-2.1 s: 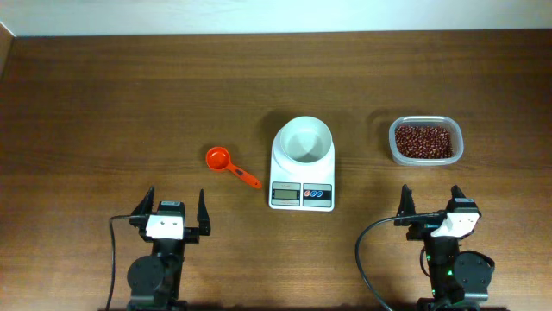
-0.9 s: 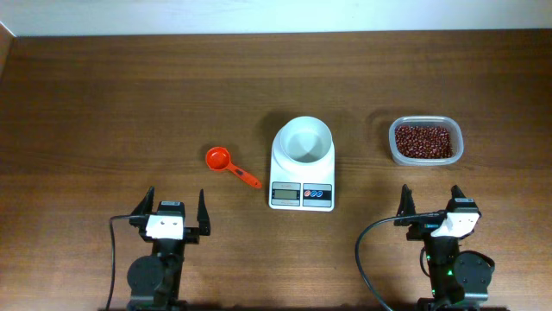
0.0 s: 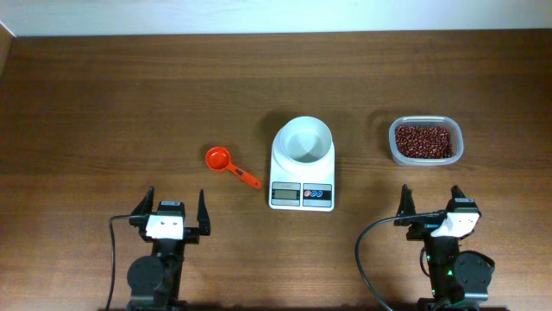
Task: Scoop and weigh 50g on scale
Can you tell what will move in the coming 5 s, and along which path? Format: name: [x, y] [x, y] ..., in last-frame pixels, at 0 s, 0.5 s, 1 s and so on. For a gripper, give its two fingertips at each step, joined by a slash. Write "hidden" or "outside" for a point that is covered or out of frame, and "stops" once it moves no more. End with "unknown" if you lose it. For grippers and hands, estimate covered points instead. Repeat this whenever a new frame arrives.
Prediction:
orange measuring scoop: [229, 166] [229, 166] [229, 166] [229, 166] [229, 166] [229, 166] [229, 166] [227, 161] [214, 169] [211, 179] [210, 189]
robot's left gripper: [149, 190]/[197, 191] [149, 189]/[197, 190] [145, 185]/[196, 189] [165, 155]/[214, 167] [190, 181]/[230, 185] [183, 177]/[204, 156] [200, 174]/[211, 160] [203, 165]/[203, 165] [193, 165]/[193, 165] [176, 177]/[177, 177] [177, 196]/[177, 196]

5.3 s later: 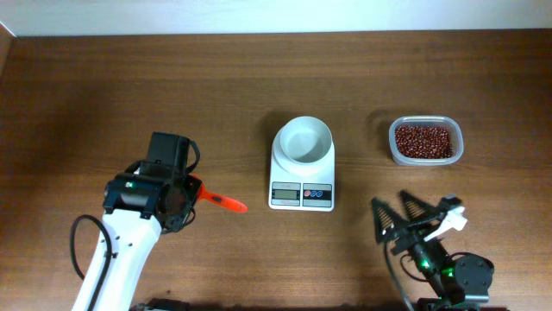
orange measuring scoop: [210, 195] [212, 197] [232, 202] [268, 210] [280, 215] [280, 215] [280, 215] [280, 225] [350, 196] [410, 169] [426, 165]
robot's left gripper: [180, 200]/[181, 200] [184, 203]/[184, 203] [195, 207]/[195, 206] [243, 211]/[243, 211] [253, 217]/[253, 216] [253, 217]/[253, 216] [252, 217]/[252, 217] [244, 226]/[256, 206] [231, 230]/[251, 208] [309, 192]/[309, 192] [302, 189]/[302, 189]
robot's right gripper: [374, 200]/[399, 192] [355, 226]/[358, 222] [325, 214]/[334, 217] [280, 221]/[290, 222] [283, 215]/[288, 216] [283, 216]/[285, 216] [283, 217]/[285, 217] [284, 225]/[285, 225] [358, 210]/[358, 210] [422, 178]/[422, 178] [429, 175]/[430, 175]

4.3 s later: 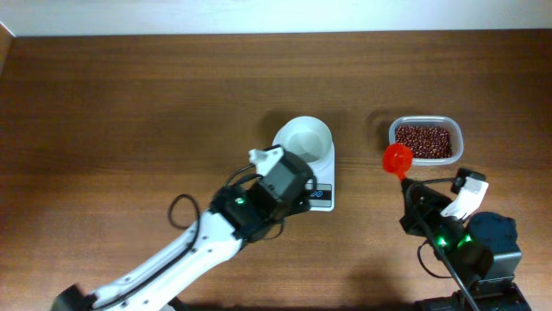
orange measuring scoop: [402, 171] [426, 165] [424, 166] [425, 163] [425, 162] [411, 187] [397, 194] [397, 194] [395, 188] [389, 179] [381, 169]
robot's left gripper: [291, 190]/[291, 190] [302, 189]/[302, 189] [303, 189]/[303, 189] [302, 190]/[302, 190] [301, 191]/[301, 191] [212, 181]/[256, 202] [225, 180]/[251, 220] [230, 177]/[254, 215] stops
robot's right gripper: [406, 181]/[407, 181] [428, 176]/[429, 176] [426, 174]/[426, 174] [427, 172]/[427, 172] [427, 171]/[427, 171] [412, 193]/[412, 193] [401, 200]/[402, 200] [401, 200]/[402, 200] [399, 194]/[399, 194] [400, 176]/[400, 176] [402, 163]/[403, 163]

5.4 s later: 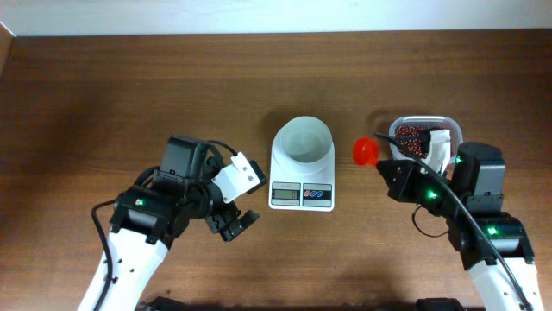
orange measuring scoop: [375, 161] [382, 166] [411, 168] [421, 160] [432, 153] [442, 145] [448, 143] [450, 139] [389, 132] [323, 133] [321, 131]
robot's right gripper: [381, 164]/[381, 164] [369, 174]/[369, 174] [413, 172]/[413, 172] [421, 163]/[421, 163] [433, 142]/[434, 142] [435, 148]/[435, 148] [449, 145]/[449, 145] [457, 142]/[457, 142] [404, 135]/[404, 135] [331, 132]/[331, 132] [329, 134]/[329, 134]

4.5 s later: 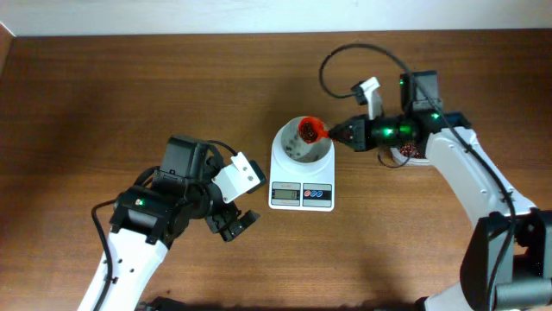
orange measuring scoop: [323, 133] [321, 131] [320, 130] [322, 131] [322, 131] [321, 130] [324, 132] [323, 134] [324, 134] [338, 136] [361, 151]
robot's right gripper: [331, 132]/[331, 132] [329, 134]/[329, 134] [324, 131]/[324, 131] [325, 130]/[326, 130] [325, 131]/[325, 131] [327, 131]/[327, 131] [331, 132]/[332, 132] [331, 134]/[331, 134] [324, 135]/[325, 135] [325, 136]/[325, 136] [383, 178]/[383, 177]

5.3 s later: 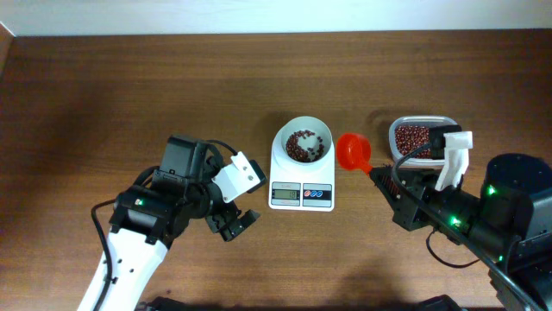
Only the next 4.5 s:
orange measuring scoop: [363, 163] hidden hidden [425, 145] [442, 145] [401, 141] [360, 138] [327, 134] stops
robot's right gripper: [375, 172]/[375, 172] [405, 163]/[406, 163] [429, 142]/[429, 142] [424, 148]/[424, 148] [446, 147]/[446, 147] [436, 135]/[436, 136] [337, 138]/[337, 138] [333, 133]/[333, 133] stops

